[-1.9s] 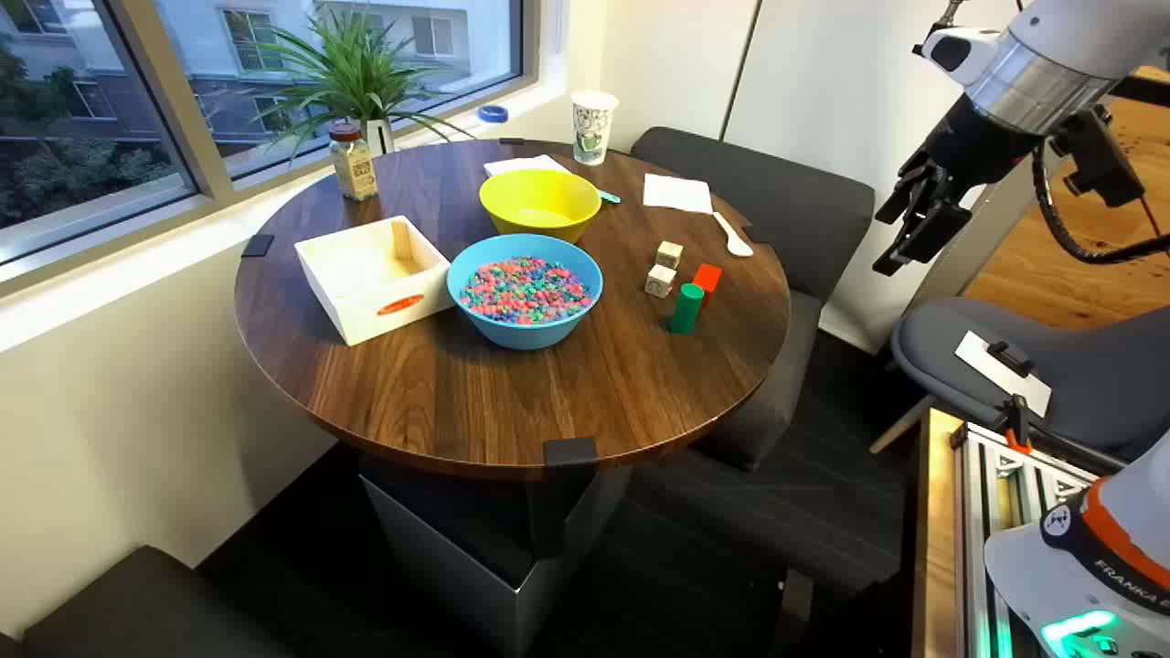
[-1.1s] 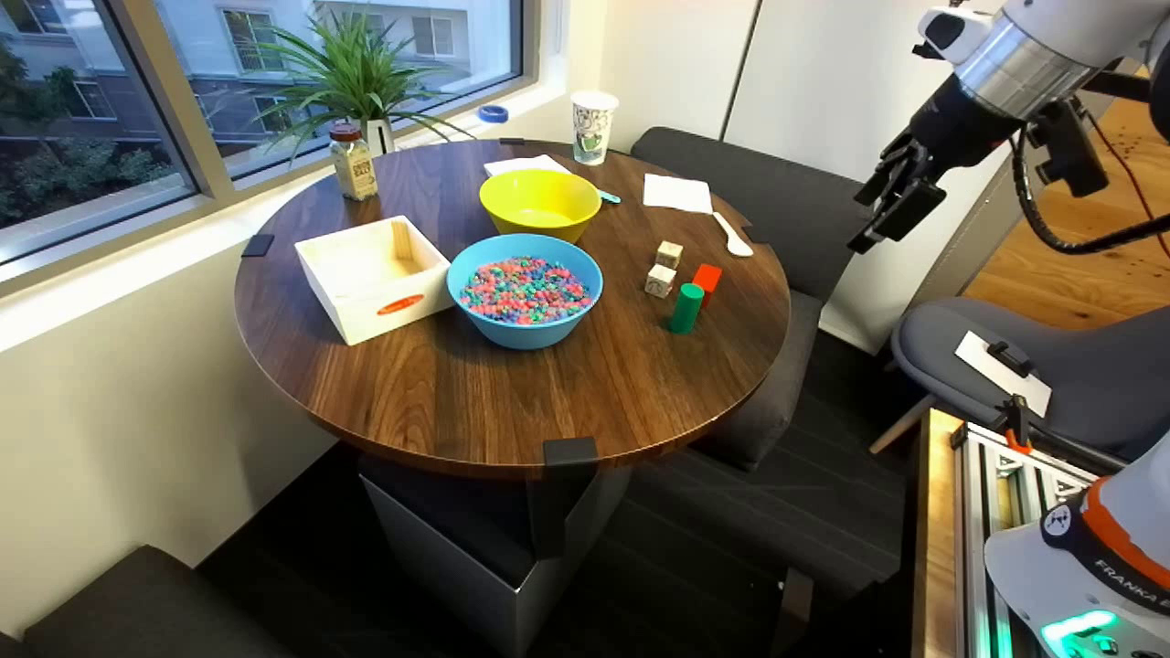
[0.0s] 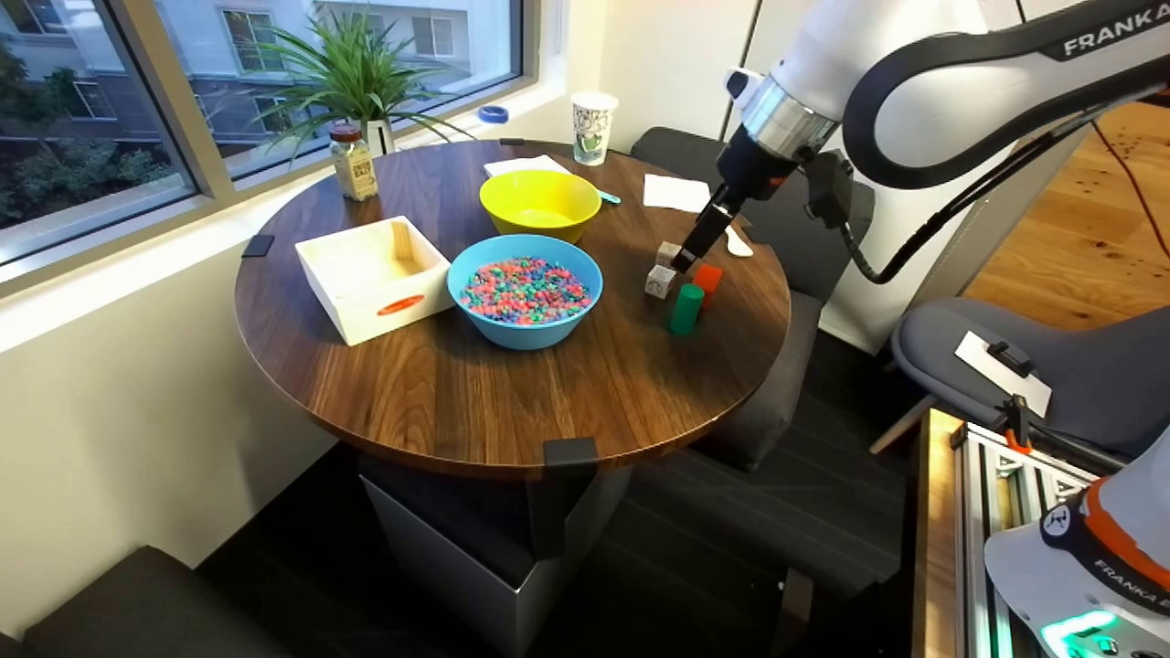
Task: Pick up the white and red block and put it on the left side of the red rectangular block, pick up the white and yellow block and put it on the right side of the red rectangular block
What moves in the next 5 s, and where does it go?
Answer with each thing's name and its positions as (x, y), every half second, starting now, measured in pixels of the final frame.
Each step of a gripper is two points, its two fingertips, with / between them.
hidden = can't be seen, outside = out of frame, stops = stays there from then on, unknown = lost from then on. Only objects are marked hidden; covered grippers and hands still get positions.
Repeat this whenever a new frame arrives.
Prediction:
white and red block: (660, 281) (660, 281) (660, 281) (660, 279) (662, 268) (687, 260) (711, 258) (725, 268) (725, 269) (720, 269) (714, 271)
gripper: (697, 237)/(678, 268) (675, 251)/(655, 281) (668, 268)/(657, 284) (665, 271)/(657, 282) (667, 257)/(660, 269) (694, 250)/(688, 262) (718, 249)/(712, 260) (731, 258)/(726, 270) (731, 258)/(726, 270) (725, 259)/(720, 270) (718, 261)/(713, 273)

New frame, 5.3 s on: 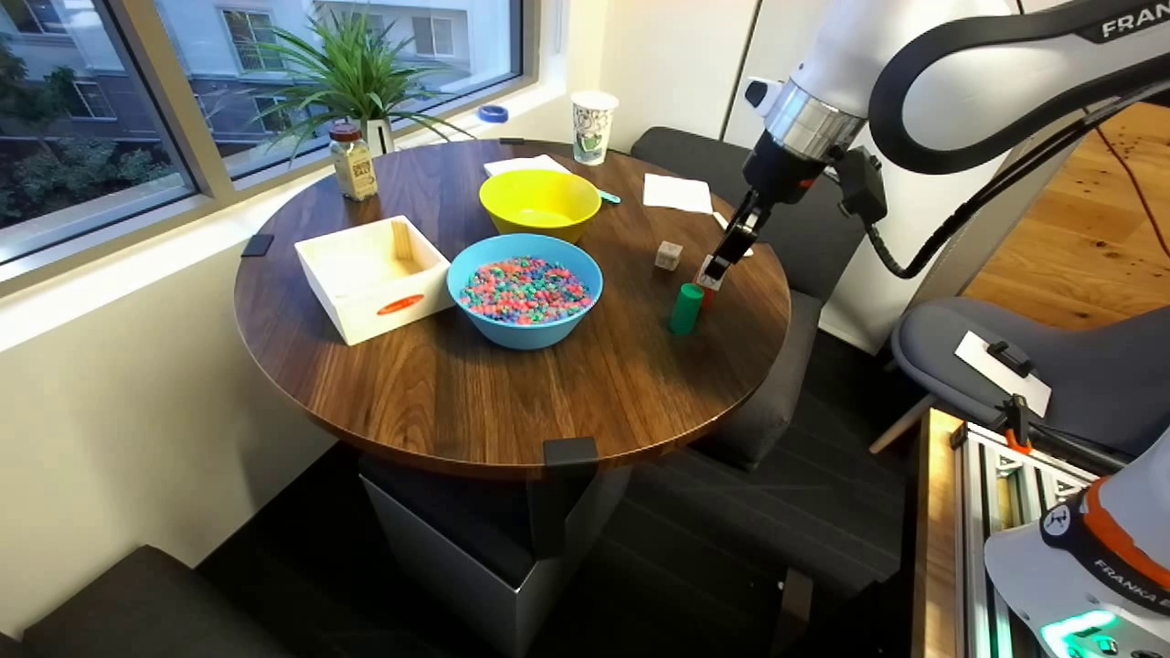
white and yellow block: (669, 256) (669, 256) (669, 256) (669, 256) (669, 256) (669, 256) (669, 256) (667, 254) (665, 246) (672, 234) (684, 234)
gripper: (717, 263)/(712, 275) (717, 261)/(710, 279) (718, 224)/(704, 255) (711, 208)/(695, 236) (706, 214)/(689, 240) (689, 223)/(675, 248) (675, 232)/(664, 257) (662, 249)/(658, 259) (661, 242)/(657, 251) (664, 229)/(660, 239) (677, 227)/(675, 238)

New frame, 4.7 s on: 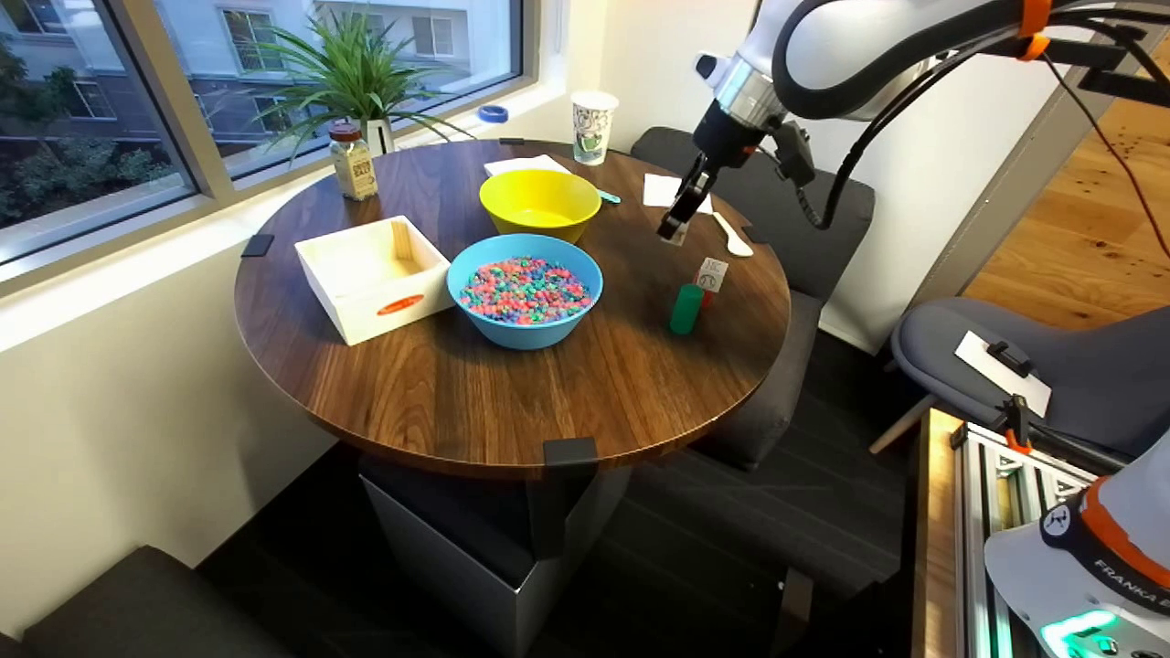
white and yellow block: (675, 230) (688, 236) (702, 242) (711, 249) (714, 255) stops
gripper: (668, 226)/(664, 236) (683, 229)/(681, 240) (696, 236)/(693, 247) (704, 245)/(701, 256) stops

